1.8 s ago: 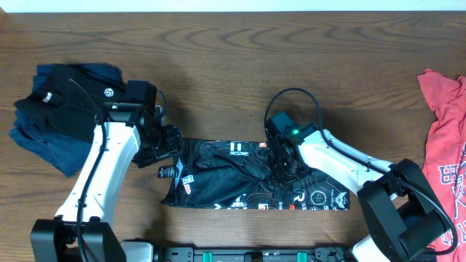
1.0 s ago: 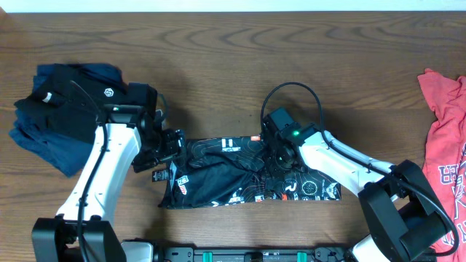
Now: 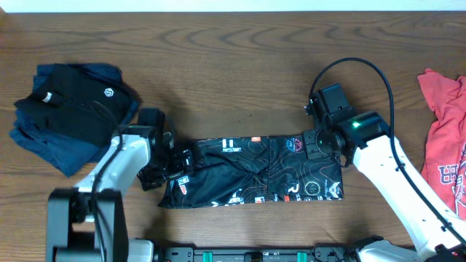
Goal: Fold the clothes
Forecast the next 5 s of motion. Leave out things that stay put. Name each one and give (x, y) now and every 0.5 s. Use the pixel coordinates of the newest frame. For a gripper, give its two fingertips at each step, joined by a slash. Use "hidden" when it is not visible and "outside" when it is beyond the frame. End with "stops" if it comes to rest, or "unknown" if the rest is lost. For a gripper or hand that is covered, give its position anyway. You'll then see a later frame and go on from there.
black printed jersey: (253, 171) (255, 170) (249, 167) (237, 159) (230, 150) (251, 155) (259, 162) stops
robot's left gripper: (163, 184)/(194, 174) (183, 178)/(187, 176) (178, 162)/(179, 161) (174, 134)/(175, 134) (174, 115)/(174, 115) (220, 123)/(221, 123) (256, 143)/(257, 143) (271, 159)/(272, 160) (276, 158)/(279, 159) (262, 152)/(274, 157) (202, 119)/(214, 118)
robot's right gripper: (310, 145)/(321, 144) (314, 145)/(327, 143) (330, 154)/(333, 154) (325, 166)/(326, 166) (314, 166)/(315, 166) (313, 167)/(313, 167) (335, 157)/(335, 157) (346, 157)/(346, 157) (346, 158)/(346, 158) (341, 154)/(341, 154) (291, 147)/(295, 146)

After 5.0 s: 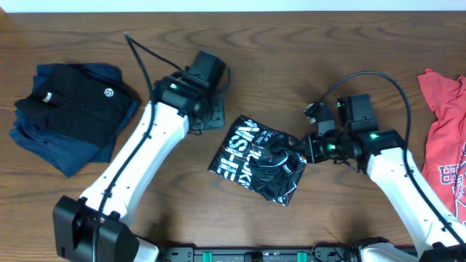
robot's left gripper: (202, 119)/(214, 118) (207, 129)/(219, 128) (211, 134)/(222, 133) (214, 135)/(224, 134) (214, 136)/(224, 134) (213, 135)/(226, 133) (213, 135)/(227, 133) (212, 135)/(226, 133) (212, 136)/(226, 134) (212, 136)/(227, 133) (229, 128)/(243, 127)
robot's right gripper: (291, 147)/(295, 146) (276, 153)/(283, 150) (288, 146)/(288, 146) (313, 149)/(313, 149) (315, 151)/(317, 151) (271, 160)/(285, 153) (254, 169)/(264, 160) (263, 172)/(263, 172) (288, 193)/(288, 193) (282, 176)/(284, 175) (291, 158)/(296, 157)

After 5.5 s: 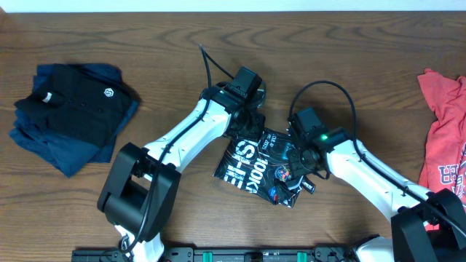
black printed jersey: (262, 163) (255, 160) (248, 157) (244, 156) (244, 156) (243, 157) (241, 159) (239, 160) stops
robot's left gripper: (249, 131)/(262, 135) (237, 134)/(250, 138) (217, 139)/(231, 138) (208, 144)/(221, 141) (208, 144)/(221, 141) (208, 144)/(221, 141) (206, 146)/(219, 143) (198, 164)/(211, 163) (186, 112)/(211, 108) (188, 137)/(211, 136) (185, 163)/(207, 161)
robot's right gripper: (298, 164)/(304, 163) (302, 143)/(314, 142) (296, 145)/(307, 144) (270, 172)/(281, 167) (266, 175)/(280, 166) (291, 171)/(293, 170) (298, 168)/(310, 167) (309, 168)/(320, 168) (285, 176)/(297, 177) (277, 175)/(290, 176) (278, 161)/(289, 161)

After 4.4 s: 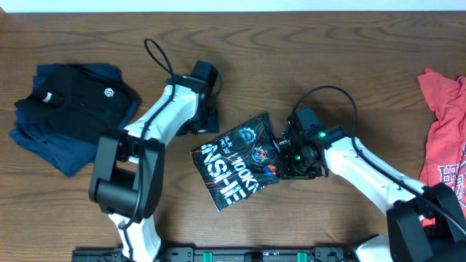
black printed jersey: (238, 161) (240, 162) (241, 163) (243, 164) (243, 164) (244, 166) (245, 168) (243, 166) (194, 120) (163, 87) (103, 75)
robot's left gripper: (188, 131)/(211, 130) (185, 158)/(207, 156) (191, 184)/(209, 181) (183, 142)/(215, 137) (214, 124)/(239, 129) (218, 131)/(241, 134) (237, 140)/(249, 142) (233, 138)/(233, 138) (178, 87)/(178, 87) (143, 63)/(144, 63) (69, 63)/(70, 62)
robot's right gripper: (278, 174)/(290, 175) (276, 168)/(287, 168) (283, 133)/(295, 133) (293, 146)/(300, 146) (294, 144)/(329, 143) (296, 151)/(331, 149) stops

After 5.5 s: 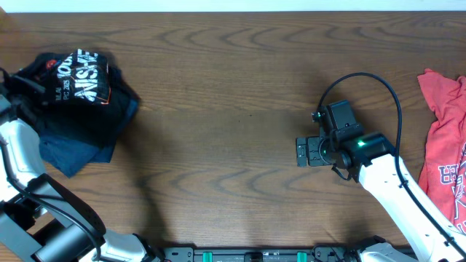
black printed jersey: (69, 79) (76, 86) (77, 85) (78, 85) (78, 85) (78, 85) (78, 85) (78, 85) (78, 85) (78, 85) (80, 88)
robot's left gripper: (27, 91)/(28, 91) (47, 114)/(47, 113) (15, 108)/(25, 77) (89, 94)/(103, 69) (100, 109)/(111, 83) (101, 102)/(105, 90) (116, 113)/(117, 111) (111, 106)/(117, 94) (100, 112)/(114, 88) (101, 101)/(109, 86) (106, 98)/(106, 97)

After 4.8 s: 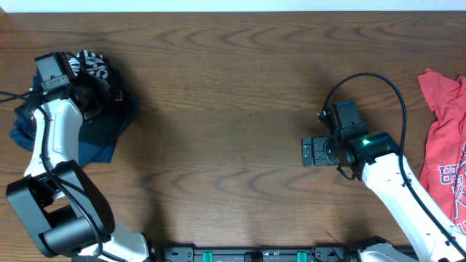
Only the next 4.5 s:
black printed jersey: (78, 85) (84, 93) (84, 98) (86, 102) stops
black shirt with small white logo: (76, 103) (81, 112) (82, 116) (82, 116) (82, 116) (81, 115) stops
robot's left gripper: (104, 94)/(105, 93) (112, 116)/(112, 115) (95, 117)/(96, 116) (92, 138)/(103, 123) (90, 139)/(104, 122) (128, 120)/(157, 110) (138, 145)/(176, 140) (124, 144)/(167, 142) (120, 148)/(164, 146) (120, 148)/(164, 146)
robot's right gripper: (305, 151)/(341, 149) (305, 151)/(341, 149) (305, 151)/(341, 149) (305, 151)/(341, 149) (306, 152)/(342, 150) (293, 129)/(328, 128) (320, 128)/(356, 132) (353, 140)/(393, 148) (355, 149)/(396, 159) (352, 165)/(393, 175)

